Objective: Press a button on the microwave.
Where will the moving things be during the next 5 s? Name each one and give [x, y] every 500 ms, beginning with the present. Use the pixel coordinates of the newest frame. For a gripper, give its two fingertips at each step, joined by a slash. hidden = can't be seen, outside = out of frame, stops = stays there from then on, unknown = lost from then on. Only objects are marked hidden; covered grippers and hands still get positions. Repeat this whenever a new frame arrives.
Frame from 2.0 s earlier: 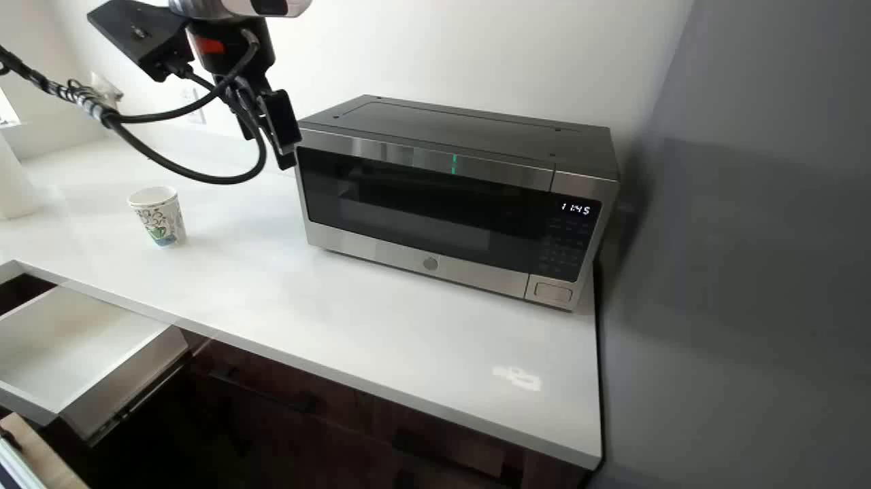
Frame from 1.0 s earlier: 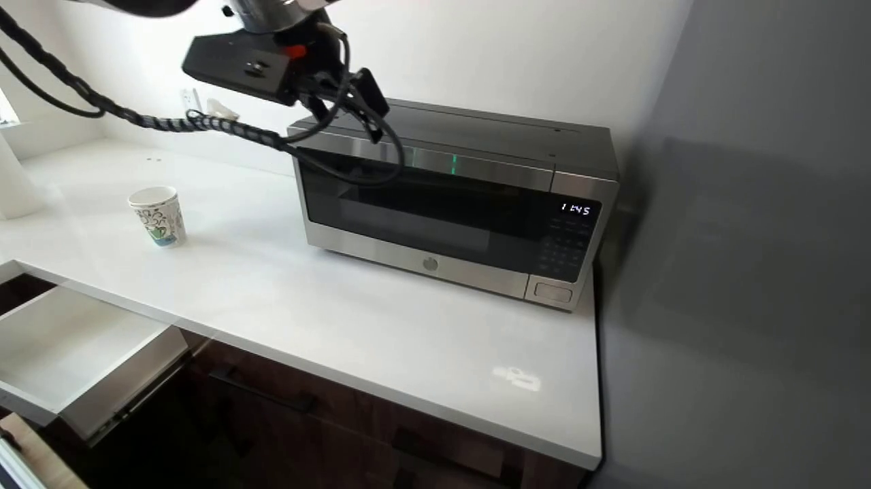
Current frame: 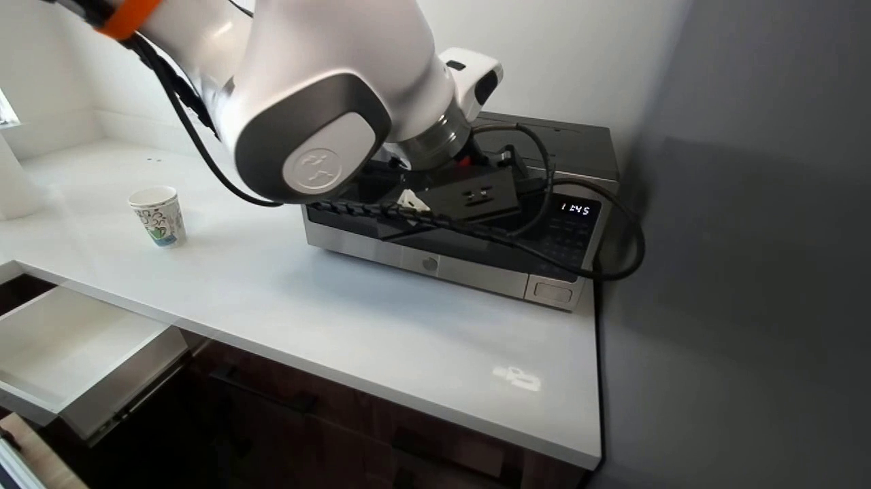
gripper: [509, 201]/[451, 216] [541, 207]/[482, 225] [538, 223]/[483, 239] [534, 238]/[513, 242] [527, 249]/[526, 249] [530, 247]/[529, 247] [527, 254]/[527, 254] [536, 273]/[536, 273] [544, 278]/[544, 278] [553, 281]/[552, 281] [547, 275]/[547, 275]

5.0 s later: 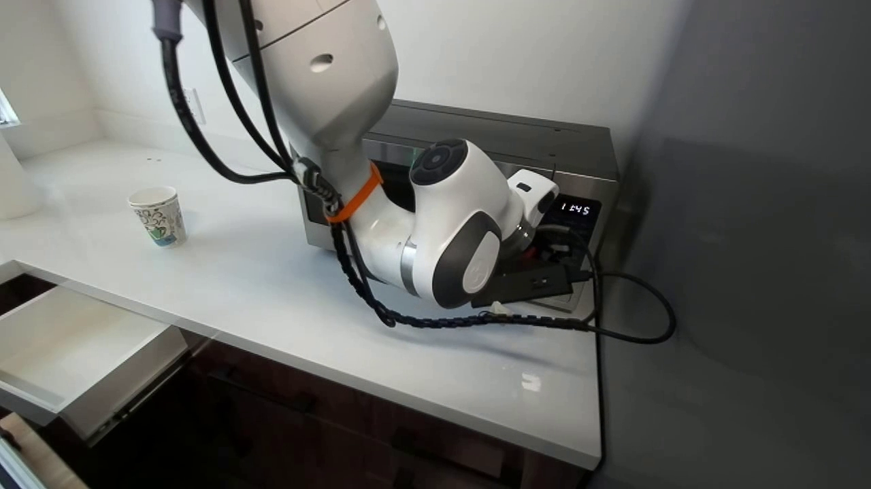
gripper: [547, 275]/[547, 275] [543, 267]/[542, 267] [549, 261]/[548, 261] stops

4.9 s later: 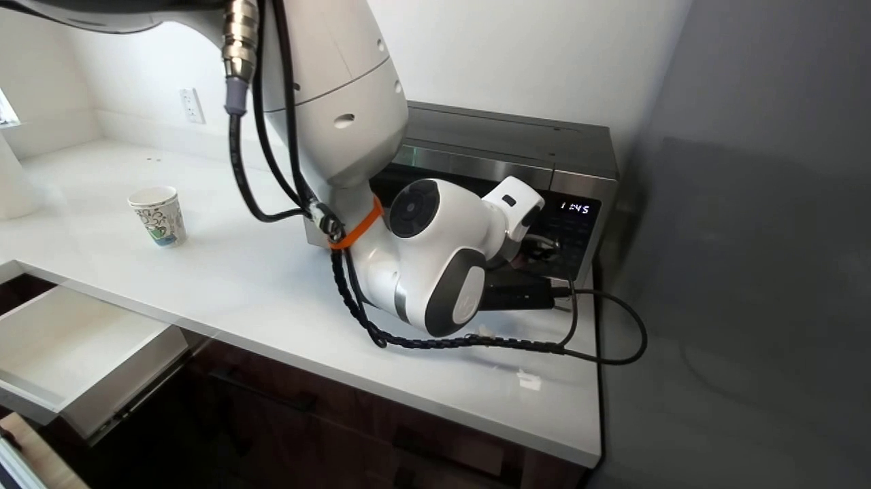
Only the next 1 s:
gripper: [543, 259]/[542, 259] [550, 270]/[550, 270] [539, 314]/[539, 314]

